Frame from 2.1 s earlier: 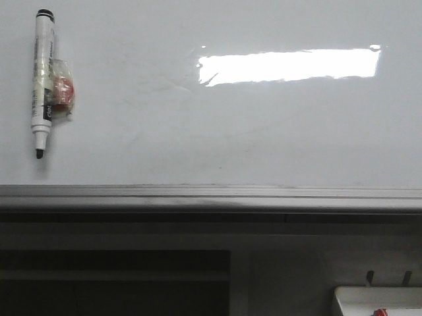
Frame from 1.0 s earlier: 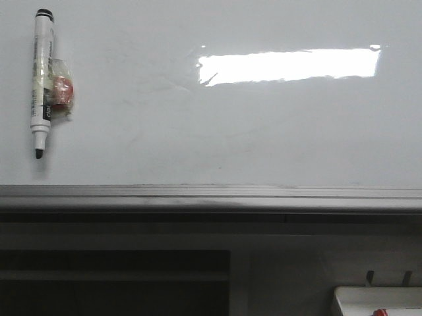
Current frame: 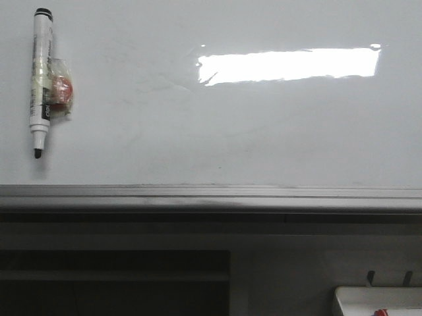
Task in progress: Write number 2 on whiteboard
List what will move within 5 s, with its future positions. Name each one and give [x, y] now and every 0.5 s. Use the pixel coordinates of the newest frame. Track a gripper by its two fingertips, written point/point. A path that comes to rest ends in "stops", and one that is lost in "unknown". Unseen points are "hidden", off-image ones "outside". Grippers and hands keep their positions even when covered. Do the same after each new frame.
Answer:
white marker with taped red magnet: [44, 82] [44, 82] [44, 82] [44, 82] [44, 82] [57, 83] [70, 83] [109, 49] [144, 56] [154, 64] [148, 61]
left gripper: outside outside outside outside [38, 66]/[20, 56] [57, 92]/[40, 83] [76, 118]/[60, 110] [105, 107]/[87, 86] [120, 139]/[103, 100] [119, 155]/[105, 114] [114, 150]/[101, 109]
right gripper: outside outside outside outside outside outside outside outside outside [218, 42]/[248, 34] [111, 60]/[149, 50]

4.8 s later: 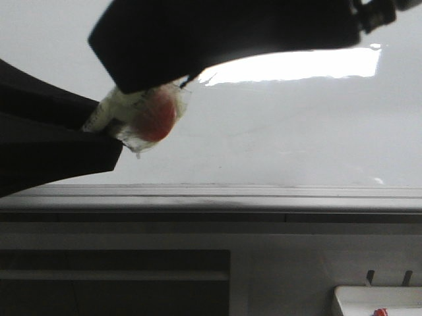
white marker with taped red magnet: [153, 66] [139, 54] hidden hidden hidden [287, 0] [266, 2] [240, 8] [233, 7] [262, 19] [259, 53]
left gripper: [119, 156]/[105, 116] [107, 140]/[93, 98] outside outside outside outside outside outside outside outside outside
right gripper: [107, 67]/[148, 56] [118, 47]/[151, 40] outside outside outside outside outside outside outside [275, 4]/[291, 3] [257, 38]/[275, 36]

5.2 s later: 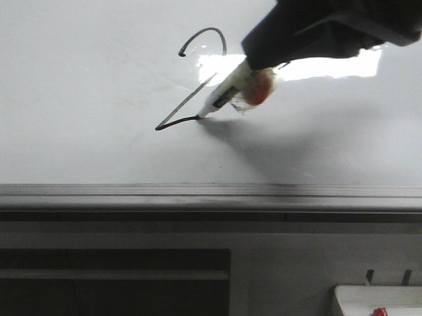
white marker with taped red magnet: [253, 69] [286, 76] [265, 65] [207, 42] [160, 24] [157, 26] [146, 17] [108, 16] [72, 65] [87, 84] [93, 77]
left gripper: outside outside outside outside [36, 90]/[28, 47] [157, 115]/[132, 56] [151, 84]/[129, 48] [123, 62]/[96, 33] [90, 105]/[51, 36] [95, 108]/[75, 45] [81, 70]/[67, 26]
right gripper: [248, 56]/[266, 54] [286, 62]/[304, 60] [268, 48]/[286, 46] [213, 23]/[231, 21] [167, 3]/[187, 0] [165, 8]/[188, 2] outside outside outside outside outside

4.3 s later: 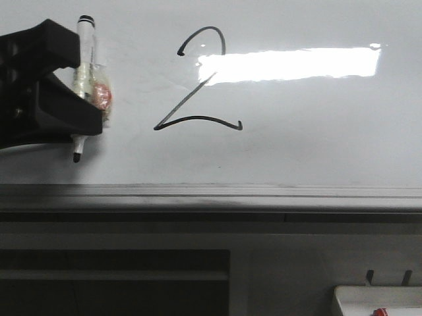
white marker with taped red magnet: [84, 87] [91, 80] [97, 73] [101, 68] stops
left gripper: [101, 122]/[78, 53] [86, 84]/[70, 34] [72, 46]/[61, 15] [63, 23]/[56, 3] outside outside outside outside outside outside outside

